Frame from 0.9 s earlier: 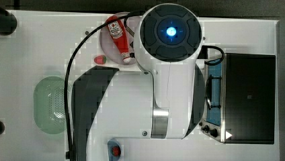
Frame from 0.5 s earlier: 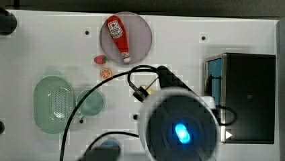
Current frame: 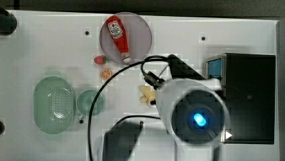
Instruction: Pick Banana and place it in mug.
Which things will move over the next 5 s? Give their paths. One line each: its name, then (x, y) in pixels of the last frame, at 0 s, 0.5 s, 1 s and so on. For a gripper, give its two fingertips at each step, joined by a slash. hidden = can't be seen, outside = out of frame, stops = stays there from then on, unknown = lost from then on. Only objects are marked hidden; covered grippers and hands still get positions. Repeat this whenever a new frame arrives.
yellow peeled banana: (148, 96) (148, 96) hidden hidden hidden hidden (149, 94) (123, 100) (89, 107) (95, 106) (96, 103)
gripper: (176, 100)/(154, 82) (163, 103)/(143, 102) (159, 96)/(142, 102) (153, 95)/(142, 99) (152, 96)/(145, 99) (157, 103)/(148, 107) (151, 89)/(140, 92) (112, 106)/(101, 109) (85, 103)/(75, 104) (91, 101)/(80, 102) (102, 100)/(82, 100)

